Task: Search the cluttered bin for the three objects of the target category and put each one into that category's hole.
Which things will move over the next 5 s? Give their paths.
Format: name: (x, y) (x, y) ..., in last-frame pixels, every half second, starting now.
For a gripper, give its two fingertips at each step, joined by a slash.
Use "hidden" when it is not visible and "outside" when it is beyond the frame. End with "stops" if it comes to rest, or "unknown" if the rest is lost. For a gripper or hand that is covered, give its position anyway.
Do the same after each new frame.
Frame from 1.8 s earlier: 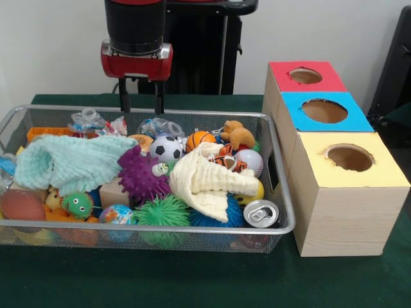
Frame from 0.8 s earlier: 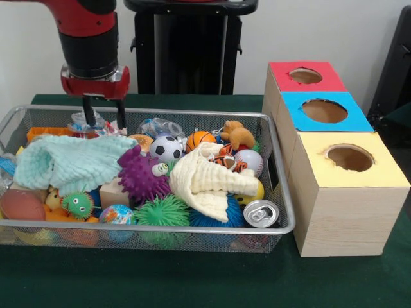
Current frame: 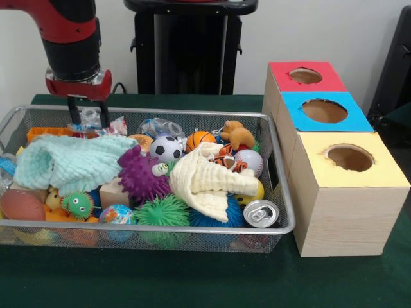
gripper: (99, 127)/(77, 125) (125, 132)/(103, 132) (144, 120)/(123, 121) (154, 111)/(134, 112) (151, 111)/(131, 112) (147, 111)/(127, 112) (141, 112)/(121, 113) (134, 120)/(115, 120) (129, 127)/(109, 128) (129, 133)/(110, 134) (129, 140)/(110, 140)

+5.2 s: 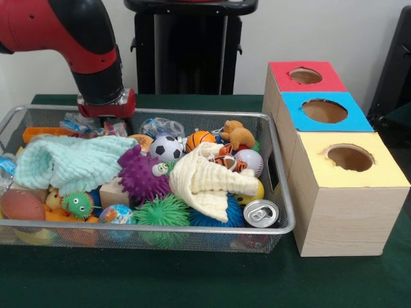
crumpled colorful paper ball: (109, 136) (108, 136) (108, 136) (105, 127) (107, 110) (113, 104) (137, 109) (169, 121) (183, 122) (183, 109) (188, 96)
gripper: (129, 140)/(110, 140) (119, 141)/(119, 141) (119, 141)/(119, 141) (114, 128)/(114, 128) (119, 102)/(119, 102) (125, 97)/(125, 97) (142, 101)/(142, 101) (177, 113)/(177, 113) (194, 119)/(194, 119) (187, 100)/(187, 100) (192, 88)/(192, 88)

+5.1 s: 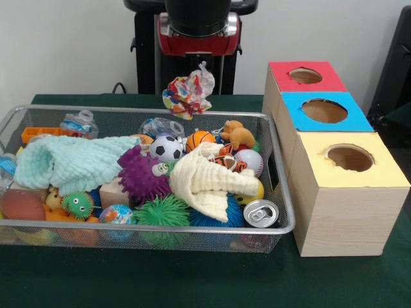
crumpled colorful paper ball: (189, 94) (217, 88) (265, 78) (310, 68) (336, 65) (340, 87) (329, 102) (335, 113) (346, 124) (343, 135) (337, 140)
gripper: (193, 88)/(193, 88) (220, 83)/(220, 83) (257, 74)/(257, 74) (307, 65)/(307, 65) (335, 59)/(335, 59) (343, 75)/(343, 75) (332, 95)/(332, 95) (333, 104)/(333, 104) (350, 115)/(350, 115) (346, 126)/(346, 126) (339, 132)/(339, 132)

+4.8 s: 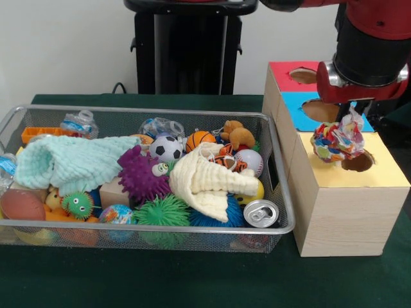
crumpled colorful paper ball: (338, 139) (336, 141) (338, 141) (345, 140) (355, 139) (361, 139) (355, 140) (354, 145) (345, 151) (334, 153) (334, 153)
gripper: (341, 130)/(341, 130) (339, 133)/(339, 133) (341, 133)/(341, 133) (343, 133)/(343, 133) (354, 131)/(354, 131) (364, 129)/(364, 129) (358, 131)/(358, 131) (351, 132)/(351, 132) (363, 131)/(336, 132) (363, 131)/(337, 133) (366, 132)/(339, 133)

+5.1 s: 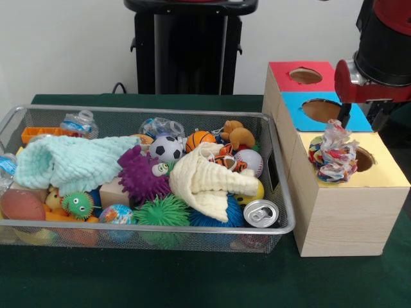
gripper: (367, 132)/(340, 133) (362, 132)/(336, 133) (357, 129)/(330, 130) (348, 130)/(321, 130) (337, 137)/(332, 137) (333, 138)/(333, 138) (334, 139)/(334, 139) (345, 128)/(345, 128) (358, 117)/(358, 117) (358, 113)/(358, 113) (335, 95)/(335, 95)

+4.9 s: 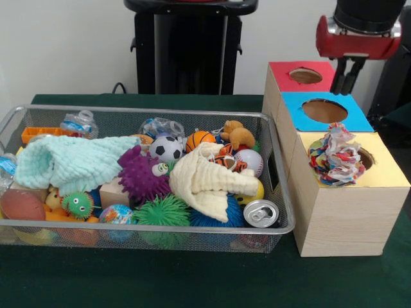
gripper: (336, 97)/(336, 97) (328, 56)/(328, 56) (339, 50)/(339, 50) (349, 74)/(349, 74) (349, 93)/(349, 93) (349, 103)/(343, 103) (364, 106)/(332, 104) (363, 108)/(331, 106) (361, 110)/(329, 108) (356, 116)/(325, 113) (353, 127)/(322, 125)

